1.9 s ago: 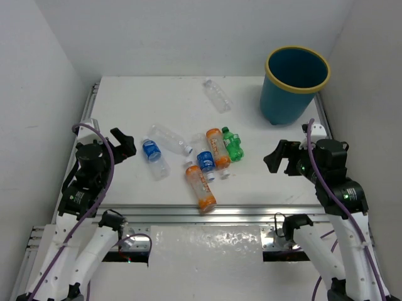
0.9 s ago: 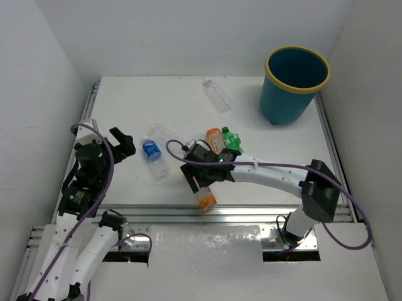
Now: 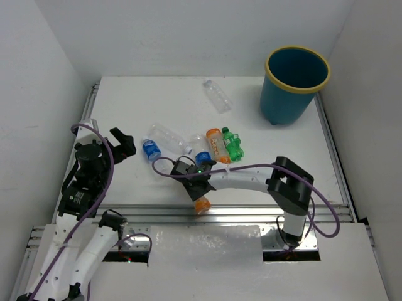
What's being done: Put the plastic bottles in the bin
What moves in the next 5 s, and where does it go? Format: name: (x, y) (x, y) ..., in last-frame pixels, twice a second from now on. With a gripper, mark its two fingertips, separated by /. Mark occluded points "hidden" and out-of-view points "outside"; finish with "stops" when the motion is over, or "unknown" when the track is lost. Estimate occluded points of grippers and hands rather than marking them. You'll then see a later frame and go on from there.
orange-label bottle: (197, 188) (256, 71) (304, 30) (290, 83) (285, 85) (284, 83) (284, 83) (286, 82) (287, 82) (289, 83) (291, 79)
blue-label bottle: (155, 159) (155, 159) (155, 159) (155, 159) (152, 159) (148, 161) (175, 149) (194, 140) (220, 117) (292, 51) (283, 70)
robot's left gripper: (110, 145)/(132, 137) (111, 145)/(132, 137) (115, 146)/(136, 138) (121, 149)/(141, 140) (142, 166)/(158, 154) (146, 171)/(149, 169) (187, 156)/(192, 156) (197, 160)/(201, 163) (175, 141)/(193, 138) (152, 152)/(173, 145) (156, 141)/(174, 128)
robot's right gripper: (194, 195)/(198, 193) (248, 83)/(257, 82) (303, 35)/(312, 36) (290, 39)/(315, 41) (249, 103)/(273, 104) (237, 126)/(257, 125) (192, 146)/(204, 144) (187, 138)/(198, 135) (217, 88)/(225, 88) (300, 28)/(312, 31) (285, 35)/(310, 40)

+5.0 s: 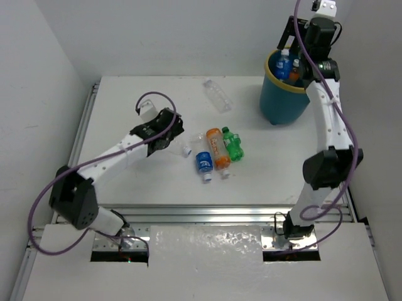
clear bottle: (170, 140) (170, 142) (178, 151) (192, 141) (208, 121) (257, 77) (284, 62) (281, 73) stops
blue-label bottle: (203, 157) (203, 157) (200, 159) (203, 157) (203, 157) (202, 157) (203, 157) (203, 157) (188, 169) (194, 162) (201, 157)
robot's left gripper: (156, 141)/(174, 128) (161, 148)/(170, 141) (174, 147)/(184, 145) (196, 150)/(202, 153) (185, 137)/(201, 138) (159, 150)/(179, 144) (171, 157)/(191, 151) (190, 156)/(209, 150) (190, 166)/(193, 165) (196, 161)/(203, 162) (197, 156)/(212, 162)
robot's right gripper: (285, 35)/(310, 40) (242, 100)/(263, 100) (208, 127)/(221, 126) (184, 137)/(196, 135) (191, 122)/(199, 121) (297, 22)/(310, 28) (287, 35)/(312, 40) (283, 66)/(307, 74) (251, 102)/(272, 105) (198, 137)/(211, 136) (195, 144)/(196, 144)

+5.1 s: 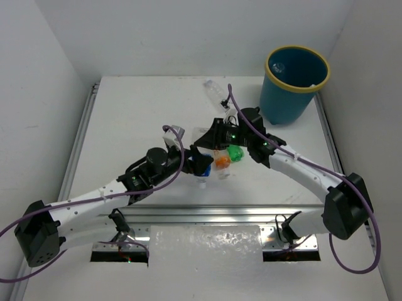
blue-label bottle: (202, 157) (281, 59) (286, 68) hidden hidden hidden hidden hidden hidden hidden hidden
orange-label bottle: (219, 151) (219, 151) (219, 151) (219, 151) (205, 156) (192, 156) (201, 151) (248, 88) (291, 55) hidden (297, 75)
robot's left gripper: (196, 152)/(213, 158) (167, 147)/(189, 146) (183, 156)/(205, 154) (207, 151)/(227, 147) (200, 163)/(211, 161) (192, 163)/(202, 163) (203, 158)/(213, 162) (173, 139)/(195, 135) (166, 145)/(189, 141) (207, 138)/(230, 136) (225, 147)/(243, 145)
robot's right gripper: (196, 143)/(198, 142) (285, 36)/(293, 39) (288, 33)/(313, 39) (281, 86)/(304, 94) (266, 109)/(286, 114) (223, 127)/(236, 129) (198, 137)/(203, 136) (247, 74)/(255, 77) (303, 27)/(318, 32) (283, 46)/(309, 52) (275, 101)/(300, 107)

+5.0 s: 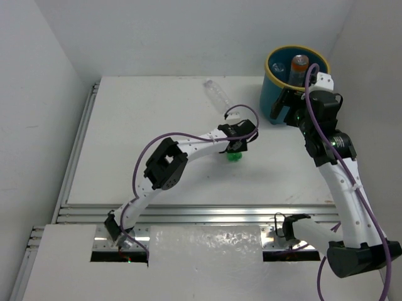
green bottle: (232, 144) (222, 155) (223, 154) (228, 152) (232, 141) (267, 86) (283, 55) (279, 66) (278, 73) stops
robot's left gripper: (227, 149)/(239, 148) (207, 166)/(215, 167) (220, 157)/(228, 160) (228, 155)/(235, 159) (224, 148)/(240, 154) (196, 150)/(217, 152) (188, 155)/(209, 156) (192, 135)/(213, 133) (217, 105)/(237, 101) (212, 93)/(230, 89) (216, 95)/(231, 94)
robot's right gripper: (274, 104)/(298, 110) (249, 131)/(267, 135) (226, 139)/(236, 143) (219, 146)/(225, 147) (221, 139)/(230, 140) (257, 79)/(269, 82) (283, 34)/(299, 36) (280, 44)/(305, 47) (261, 118)/(284, 121) (260, 156)/(279, 154) (260, 160)/(279, 156)

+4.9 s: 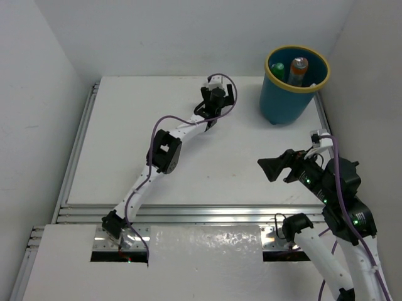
clear bottle: (217, 98) (217, 102) (214, 111) (200, 133) (188, 144) (206, 138) (218, 133) (245, 87) hidden hidden (305, 65)
robot's left gripper: (215, 94)/(231, 92) (218, 98)/(223, 98) (211, 117)/(217, 117) (198, 142)/(203, 143) (184, 152)/(191, 152) (199, 152)/(205, 153) (202, 154)/(209, 156) (158, 142)/(178, 139) (152, 159)/(172, 160) (157, 159)/(177, 161) (137, 154)/(158, 150)
robot's right gripper: (260, 160)/(279, 156) (261, 162)/(280, 157) (262, 160)/(281, 155) (262, 161)/(281, 156) (231, 146)/(246, 148) (201, 142)/(212, 144) (201, 140)/(206, 140) (255, 58)/(266, 59) (296, 35)/(309, 36) (296, 47)/(320, 51) (308, 38)/(335, 45)

